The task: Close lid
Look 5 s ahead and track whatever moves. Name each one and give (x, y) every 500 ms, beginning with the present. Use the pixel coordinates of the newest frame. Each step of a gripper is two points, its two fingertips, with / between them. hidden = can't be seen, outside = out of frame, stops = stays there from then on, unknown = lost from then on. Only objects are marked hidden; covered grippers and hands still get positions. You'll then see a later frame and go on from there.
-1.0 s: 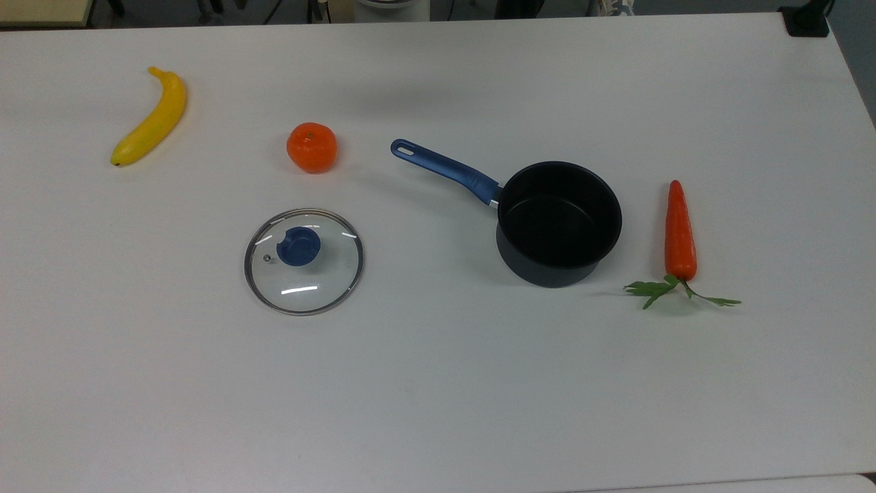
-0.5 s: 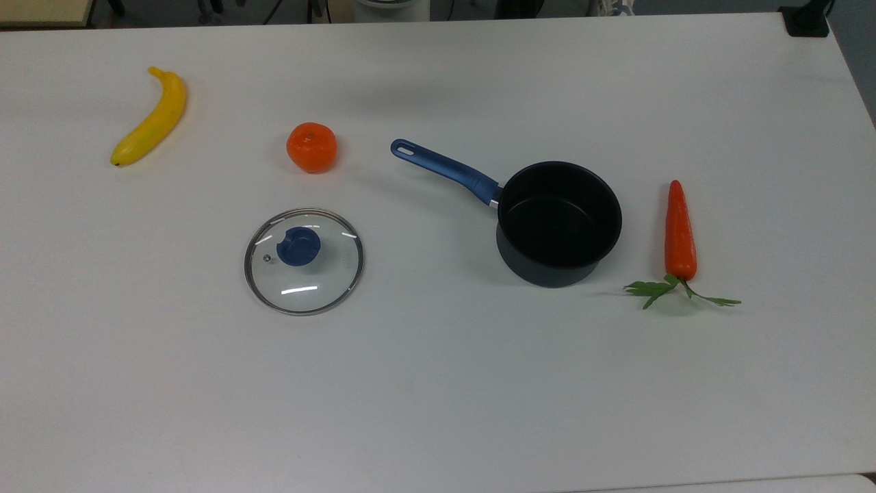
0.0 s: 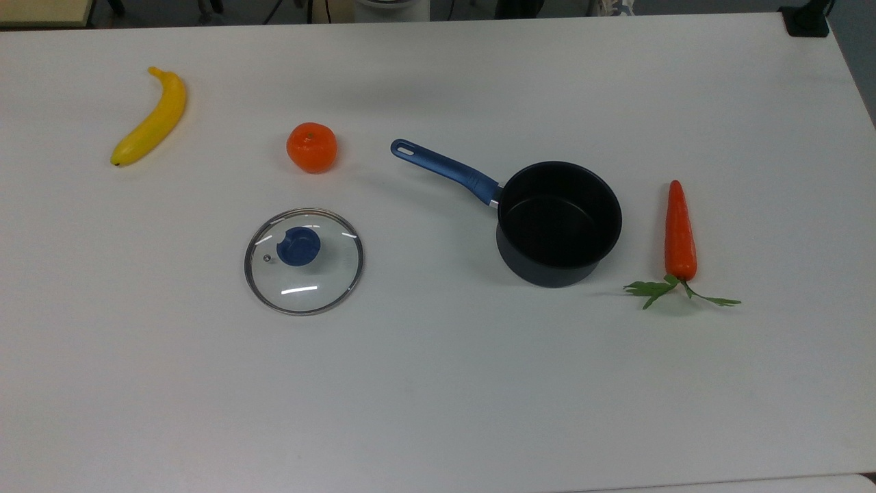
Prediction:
glass lid with blue knob: (304, 262) (304, 262) (304, 262) (304, 262) (304, 262) (304, 262) (304, 262) (303, 262) (297, 261) (261, 214) (271, 197)
black two-finger gripper: outside (211, 56)/(286, 71) (207, 139)/(274, 161) (244, 201)/(305, 225) (259, 227)/(319, 252) (270, 237)/(323, 261) (275, 242)/(318, 261) (277, 243)/(314, 261) (271, 242)/(309, 260) (229, 189)/(270, 211) (239, 170)/(282, 192)

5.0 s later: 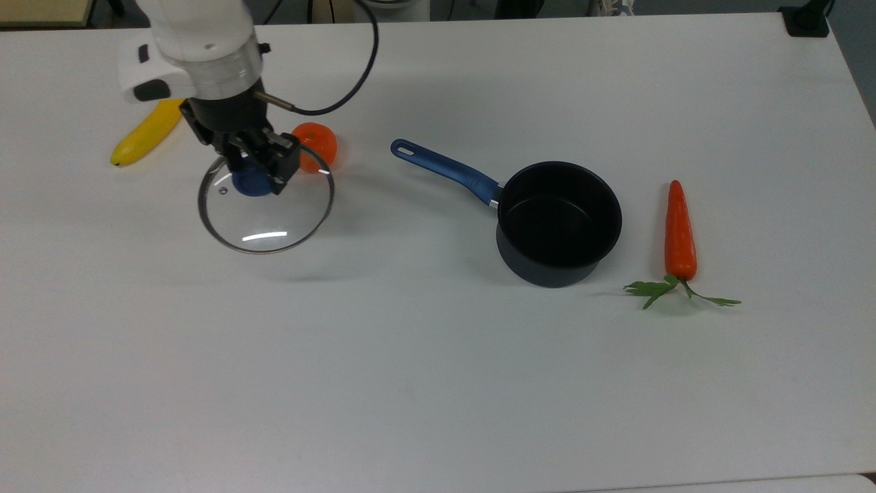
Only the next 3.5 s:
glass lid with blue knob: (266, 197) (398, 200) (506, 192) (541, 203) (558, 212) stops
black two-finger gripper: (234, 170)/(276, 192) (372, 175)/(417, 189) (483, 170)/(533, 179) (520, 181)/(570, 189) (537, 191)/(588, 200) (541, 197)/(592, 205) (534, 197)/(604, 206) (457, 153)/(533, 170)

